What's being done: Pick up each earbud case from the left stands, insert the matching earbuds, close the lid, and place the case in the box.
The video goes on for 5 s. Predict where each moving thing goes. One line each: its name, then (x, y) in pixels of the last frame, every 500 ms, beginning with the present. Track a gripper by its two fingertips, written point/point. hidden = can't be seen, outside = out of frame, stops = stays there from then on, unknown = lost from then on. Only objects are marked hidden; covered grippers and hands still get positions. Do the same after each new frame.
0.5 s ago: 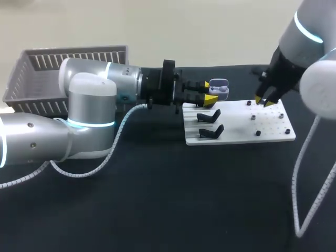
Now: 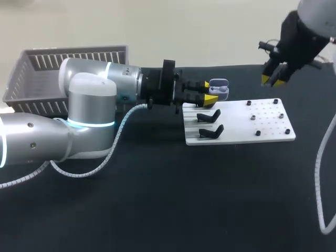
lavender earbud: (268, 86) (251, 86) (234, 86) (222, 86) (218, 87) (217, 87) stops
robot's right gripper: (265, 83)/(272, 85) (246, 76)/(253, 77) (228, 81)/(235, 80) (220, 84)/(226, 83) (215, 85)/(221, 84) (215, 87)/(221, 86) (215, 87)/(221, 86) (214, 87)/(220, 86) (212, 87)/(222, 85) (213, 64)/(246, 68) (219, 74)/(251, 77)

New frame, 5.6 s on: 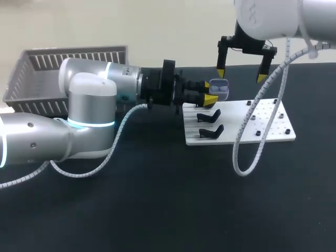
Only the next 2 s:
lavender earbud case: (219, 90) (219, 90) (215, 87) (210, 84) (206, 80)
robot's left gripper: (216, 92)/(216, 100) (216, 92)/(216, 100) (216, 92)/(216, 100) (216, 92)/(216, 100) (203, 80)/(204, 88)
robot's right gripper: (225, 78)/(257, 82) (224, 81)/(258, 85) (227, 74)/(260, 78) (228, 65)/(264, 69) (235, 73)/(270, 79)

